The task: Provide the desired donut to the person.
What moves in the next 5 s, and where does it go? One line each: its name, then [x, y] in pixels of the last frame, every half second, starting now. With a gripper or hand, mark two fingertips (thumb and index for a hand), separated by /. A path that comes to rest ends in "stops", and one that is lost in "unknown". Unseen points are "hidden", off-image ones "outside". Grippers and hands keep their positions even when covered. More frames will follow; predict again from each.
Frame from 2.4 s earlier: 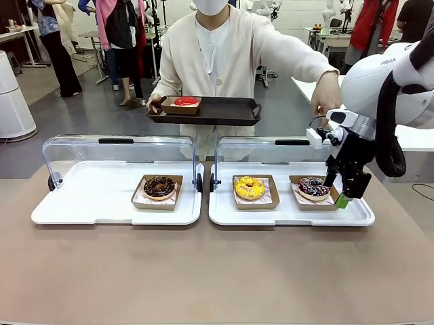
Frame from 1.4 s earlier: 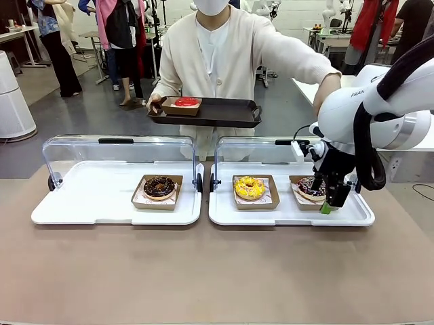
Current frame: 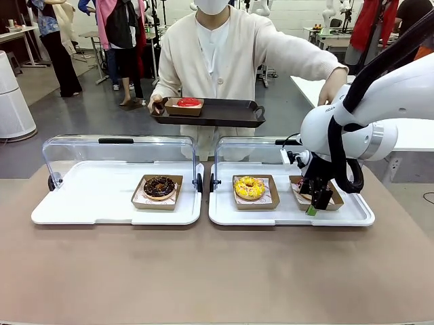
boxed chocolate donut with white and pink sprinkles: [315, 192] [315, 192] [315, 192] [315, 192] [314, 192] [314, 192] [327, 187] [342, 181] [357, 130] [358, 112] [359, 112]
human hand on the left: [162, 100]/[159, 113] [162, 100]/[159, 113] [162, 101]/[158, 114] [163, 103]/[160, 116] [161, 101]/[159, 116] [160, 103]/[157, 116] [159, 103]/[157, 116] [158, 102]/[157, 116] [158, 101]/[157, 115] [158, 99]/[156, 114] [150, 101]/[150, 118]
human hand on the right: [321, 106]/[323, 120] [319, 106]/[323, 118] [295, 101]/[299, 108] [266, 103]/[269, 116] [258, 104]/[261, 119] [260, 105]/[260, 118] [261, 104]/[261, 117] [262, 104]/[262, 116] [262, 104]/[261, 116] [264, 102]/[263, 115] [270, 99]/[269, 119]
robot's right gripper: [303, 195]/[310, 215] [300, 195]/[307, 215] [301, 196]/[308, 216] [302, 205]/[305, 213] [303, 209]/[303, 210] [302, 209]/[303, 209] [306, 204]/[306, 205] [325, 189]/[325, 189] [338, 141]/[338, 141] [341, 121]/[341, 121] [341, 121]/[341, 121]

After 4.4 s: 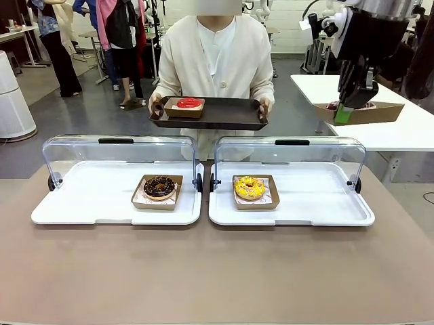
boxed chocolate donut with white and pink sprinkles: [358, 112] [359, 112] [359, 112] [344, 108] [330, 104] [283, 101] [259, 101] [251, 104] [251, 108] [251, 115] [249, 121]
boxed red glazed donut: [184, 107] [180, 107] [175, 120] stops
black serving tray: [209, 114] [208, 114] [207, 127] stops
human hand on the left: [159, 100]/[157, 114] [153, 99]/[152, 115] [138, 110]/[140, 130] stops
human hand on the right: [262, 103]/[262, 115] [269, 97]/[267, 116] [275, 110]/[275, 131] [274, 111]/[275, 132] [272, 112]/[275, 133] [275, 112]/[277, 134] stops
robot's right gripper: [341, 121]/[341, 121] [341, 121]/[341, 121] [341, 121]/[341, 121] [341, 121]/[341, 121] [313, 113]/[314, 113] [259, 104]/[259, 105] [234, 107]/[233, 107] [232, 107]/[232, 107] [232, 114]/[232, 114] [233, 119]/[232, 121] [233, 115]/[230, 123]

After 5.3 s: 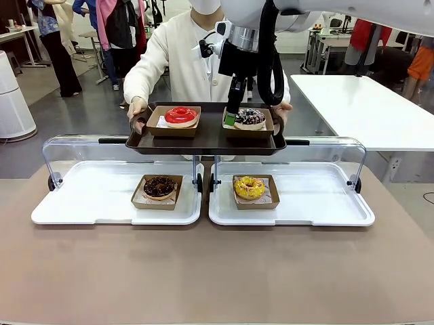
boxed chocolate donut with white and pink sprinkles: [248, 123] [246, 122] [245, 117] [244, 112] [266, 102] [293, 91] [311, 84] [317, 85] [331, 91] [349, 96] [358, 102]
boxed red glazed donut: [174, 121] [172, 121] [173, 116] [174, 111] [206, 104] [246, 97] [294, 95] [323, 100] [345, 106] [365, 110] [375, 116]
black serving tray: [206, 128] [205, 128] [205, 123] [205, 117] [234, 109] [269, 100] [303, 94] [325, 97] [347, 102] [363, 107] [372, 113]
human hand on the left: [136, 112]/[140, 131] [134, 112]/[138, 131] [136, 108]/[140, 126] [138, 104]/[141, 121] [177, 98]/[179, 114] [224, 91]/[226, 106] [283, 94]/[288, 108] [327, 102]/[332, 112] [353, 110]/[359, 118] [374, 117]/[381, 126] [386, 125]/[393, 133]
human hand on the right: [275, 109]/[275, 131] [273, 108]/[274, 130] [271, 104]/[272, 125] [270, 99]/[270, 120] [280, 90]/[286, 104] [294, 79]/[305, 86] [299, 74]/[313, 68] [295, 77]/[309, 70] [311, 82]/[321, 77] [327, 89]/[339, 86] [335, 95]/[349, 94]
robot's right gripper: [233, 111]/[229, 124] [236, 115]/[233, 129] [248, 108]/[248, 122] [333, 101]/[344, 121] [369, 141]/[384, 164] [367, 141]/[382, 164] [367, 141]/[382, 164] [367, 141]/[382, 164] [369, 113]/[387, 135] [418, 108]/outside outside

